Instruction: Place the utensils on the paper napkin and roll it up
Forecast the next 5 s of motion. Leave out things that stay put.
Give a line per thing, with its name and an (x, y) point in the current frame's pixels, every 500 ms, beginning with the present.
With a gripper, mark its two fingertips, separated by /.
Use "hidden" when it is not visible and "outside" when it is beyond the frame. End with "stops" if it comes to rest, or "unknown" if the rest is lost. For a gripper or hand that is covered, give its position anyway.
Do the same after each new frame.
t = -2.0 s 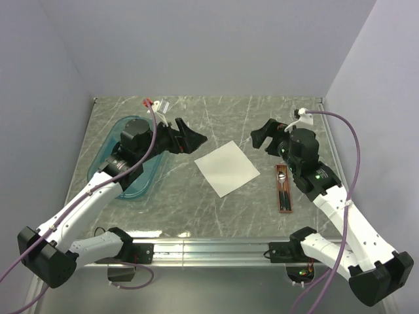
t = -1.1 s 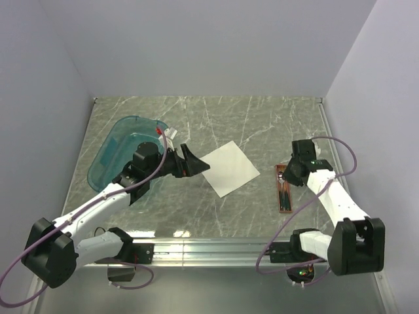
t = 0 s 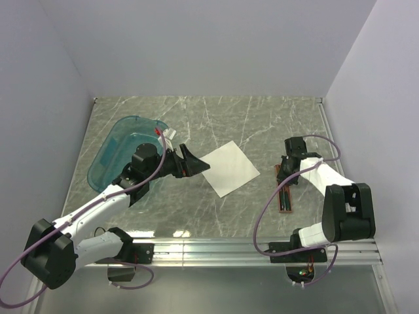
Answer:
gold knife with dark handle: (281, 190) (280, 188) (283, 172) (242, 156) (222, 158) (223, 158) (226, 160) stops
left gripper: (210, 167)/(200, 163) (210, 166)/(200, 162) (210, 166)/(200, 162) (203, 160)/(194, 159) (200, 160)/(192, 158) (201, 160)/(192, 158) (202, 160)/(194, 158) (209, 151)/(201, 149) (215, 156)/(209, 154) (219, 163)/(213, 160) (218, 163)/(213, 160)
right gripper: (278, 181)/(282, 182) (278, 179)/(282, 180) (281, 172)/(284, 173) (241, 152)/(244, 154) (222, 152)/(225, 153) (222, 152)/(225, 154) (225, 154)/(229, 155) (252, 143)/(257, 146) (270, 158)/(276, 160) (278, 176)/(284, 178) (279, 179)/(284, 181)

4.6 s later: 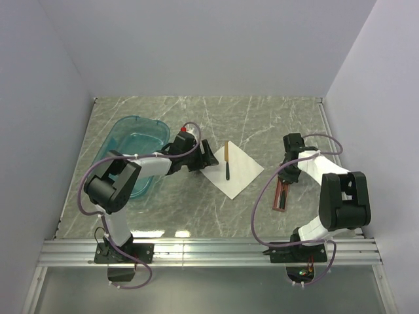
silver spoon: (282, 188) (281, 188) (281, 188) (280, 188) (280, 187) (278, 179) (276, 171) (247, 163) (231, 160) stops
left gripper: (219, 164)/(213, 161) (218, 163)/(212, 160) (217, 162)/(211, 159) (216, 160)/(211, 158) (215, 162)/(210, 159) (215, 159)/(210, 156) (214, 156)/(209, 154) stops
right gripper: (279, 179)/(285, 181) (279, 180)/(284, 181) (279, 180)/(283, 181) (280, 179)/(283, 181) (278, 184)/(282, 186) (277, 175)/(280, 176) (275, 165)/(278, 167) (245, 159)/(249, 160) (230, 156)/(233, 157) (240, 155)/(244, 156) (258, 155)/(263, 157)

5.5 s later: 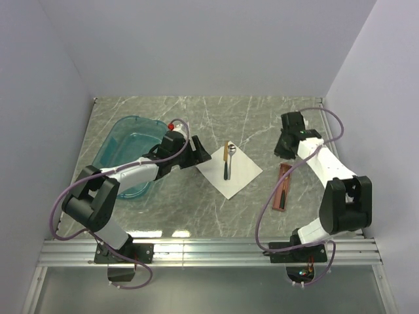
gold fork with dark handle: (284, 190) (284, 190) (284, 190) (284, 189) (282, 188) (281, 188) (281, 188) (267, 174) (249, 156) (239, 158) (230, 162)
right gripper: (276, 155)/(281, 157) (278, 175)/(285, 177) (280, 180)/(287, 182) (282, 182)/(287, 183) (282, 181)/(286, 182) (280, 185)/(284, 187) (279, 187)/(283, 189) (265, 173)/(269, 175) (247, 154)/(251, 156) (238, 157)/(241, 158) (229, 161)/(232, 161)

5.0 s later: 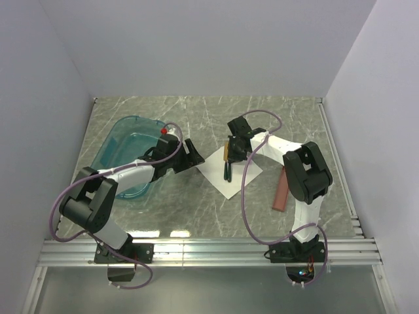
left gripper: (205, 161)/(200, 159) (206, 162)/(201, 159) (207, 160)/(202, 157) (207, 159)/(202, 156) (205, 165)/(200, 161) (208, 170)/(203, 166) (211, 176)/(207, 173) (215, 181)/(212, 178) (221, 181)/(219, 178) (226, 180)/(223, 178) (228, 180)/(225, 177)
right gripper: (228, 161)/(232, 162) (230, 157)/(234, 158) (230, 178)/(234, 179) (230, 201)/(234, 201) (226, 203)/(230, 203) (224, 197)/(228, 197) (224, 192)/(227, 193) (225, 187)/(228, 187) (228, 181)/(231, 182) (230, 177)/(233, 178) (231, 172)/(235, 175)

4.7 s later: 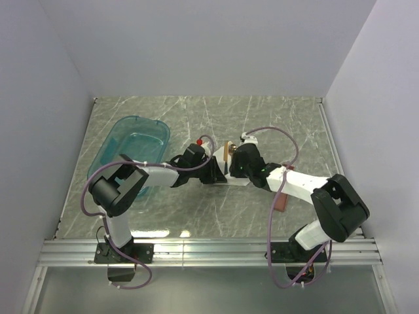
right gripper: (230, 175)/(234, 176) (231, 171)/(236, 174) (232, 177)/(236, 180) (233, 180)/(237, 182) (233, 180)/(237, 182) (241, 172)/(248, 178) (244, 172)/(252, 180) (246, 172)/(252, 179) (247, 174)/(250, 178) (237, 172)/(240, 176) (231, 170)/(233, 174)

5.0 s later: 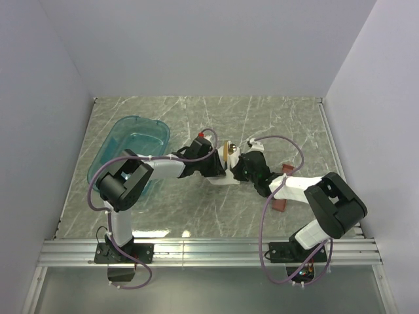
gold knife with dark handle: (226, 160) (224, 159) (220, 159) (219, 158) stops
left gripper: (226, 175)/(224, 173) (223, 173)/(222, 170) (211, 168)/(220, 162) (207, 167)/(217, 162) (209, 170)/(211, 167) (215, 172)/(213, 170) (220, 172)/(218, 170) (222, 172)/(219, 169) (222, 172)/(219, 169) (218, 170)/(218, 167) (214, 167)/(217, 165)
right gripper: (231, 170)/(234, 174) (226, 170)/(229, 173) (223, 170)/(225, 173) (221, 171)/(224, 175) (224, 171)/(226, 175) (229, 170)/(232, 175) (232, 169)/(235, 176) (231, 169)/(234, 176) (234, 169)/(236, 174) (227, 166)/(229, 170) (221, 168)/(223, 171)

